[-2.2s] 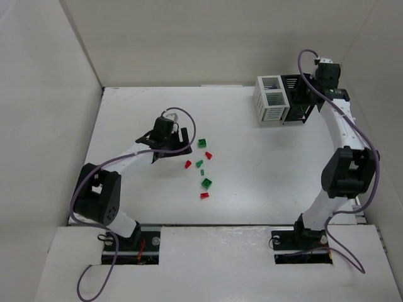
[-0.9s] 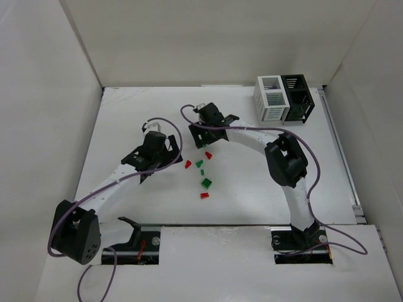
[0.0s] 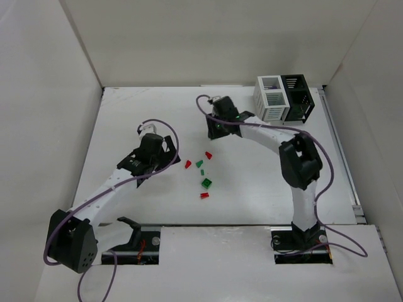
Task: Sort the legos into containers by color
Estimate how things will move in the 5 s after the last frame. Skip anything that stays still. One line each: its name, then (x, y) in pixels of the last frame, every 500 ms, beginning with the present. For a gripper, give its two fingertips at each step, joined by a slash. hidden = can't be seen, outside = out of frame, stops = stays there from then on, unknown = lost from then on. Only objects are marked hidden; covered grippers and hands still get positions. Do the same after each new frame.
robot's left gripper: (157, 163)/(177, 156) (156, 141)/(177, 135) (155, 134)/(176, 128) (155, 130)/(176, 124) (148, 147)/(168, 136) (145, 156)/(165, 145) (145, 156)/(165, 145) (145, 156)/(164, 145) (146, 153)/(166, 143) (147, 134)/(166, 124) (145, 136)/(164, 126)
robot's right gripper: (210, 136)/(216, 134) (286, 93)/(293, 94) (296, 92)/(303, 93) (297, 91)/(312, 95) (224, 130)/(237, 124) (201, 188)/(209, 174) (201, 188)/(207, 177) (207, 184)/(211, 179) (245, 119)/(251, 117) (296, 88)/(303, 89) (294, 95)/(308, 97)

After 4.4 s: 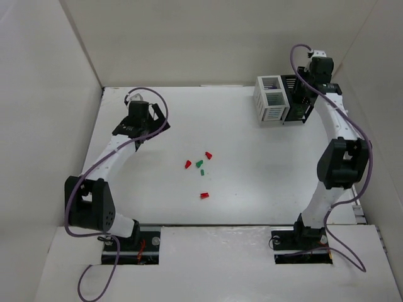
robot's left gripper: (147, 135)/(167, 125) (145, 136)/(164, 125) (143, 142)/(162, 130) (138, 156)/(157, 143) (138, 157)/(157, 144) (138, 158)/(157, 145) (138, 157)/(157, 144) (140, 152)/(158, 139) (143, 139)/(161, 127) (143, 138)/(161, 126) (139, 149)/(157, 135)
robot's right gripper: (294, 88)/(302, 89) (293, 95)/(307, 97) (268, 100)/(282, 98) (198, 168)/(204, 162) (200, 173)/(205, 170) (201, 172)/(204, 170) (204, 171)/(205, 171) (266, 109)/(267, 109) (301, 88)/(303, 89) (296, 94)/(308, 95) (223, 124)/(233, 116)

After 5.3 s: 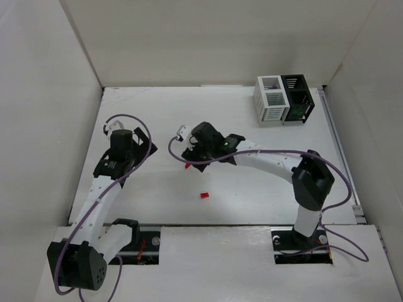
robot's left gripper: (136, 159)/(154, 145) (136, 161)/(154, 147) (136, 161)/(154, 147) (136, 161)/(154, 147) (136, 161)/(154, 147) (141, 142)/(159, 129) (143, 139)/(161, 127) (142, 144)/(159, 131) (139, 158)/(156, 143) stops
robot's right gripper: (194, 165)/(201, 154) (196, 176)/(204, 165) (195, 169)/(204, 159) (196, 167)/(201, 161) (203, 149)/(208, 144) (284, 90)/(292, 90) (297, 94)/(310, 95) (257, 107)/(270, 102) (200, 158)/(208, 148) (206, 158)/(210, 153) (208, 154)/(210, 152)

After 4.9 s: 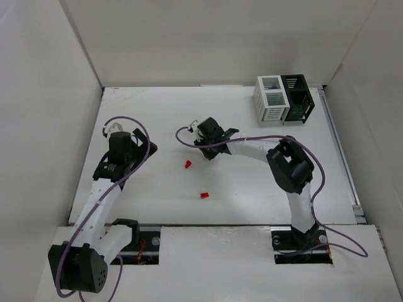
robot's left gripper: (138, 160)/(155, 146) (142, 148)/(160, 134) (143, 135)/(160, 122) (143, 134)/(160, 121) (136, 150)/(153, 135) (132, 163)/(150, 148) stops
robot's right gripper: (207, 155)/(209, 153) (246, 105)/(250, 104) (290, 75)/(293, 75) (287, 79)/(297, 79) (213, 121)/(222, 113) (187, 171)/(192, 160) (187, 168)/(192, 160) (187, 165)/(189, 162) (185, 166)/(189, 159) (182, 164)/(183, 160) (182, 164)/(183, 161)

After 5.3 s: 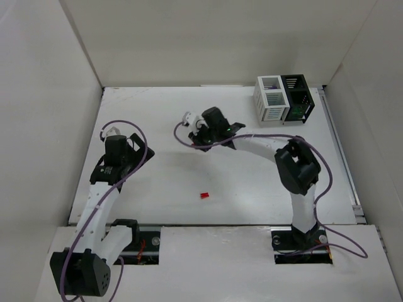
robot's left gripper: (135, 166)/(152, 151) (140, 141)/(157, 128) (143, 133)/(160, 120) (141, 136)/(158, 123) (138, 154)/(156, 141) (140, 157)/(157, 145) stops
robot's right gripper: (194, 148)/(196, 145) (275, 80)/(279, 79) (292, 82)/(297, 82) (283, 88)/(295, 86) (206, 181)/(211, 169) (200, 196)/(202, 183) (201, 197)/(205, 184) (201, 198)/(208, 185) (201, 202)/(209, 191) (205, 199)/(209, 194) (207, 183)/(212, 178)

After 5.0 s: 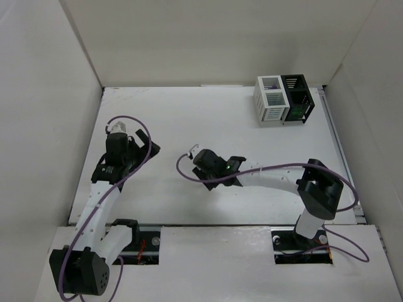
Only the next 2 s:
robot's left gripper: (141, 159)/(159, 147) (139, 143)/(157, 130) (140, 123)/(158, 111) (139, 121)/(157, 109) (132, 137)/(151, 124)
robot's right gripper: (207, 183)/(212, 178) (260, 92)/(267, 91) (296, 82)/(303, 82) (289, 80)/(310, 79) (262, 100)/(284, 97)

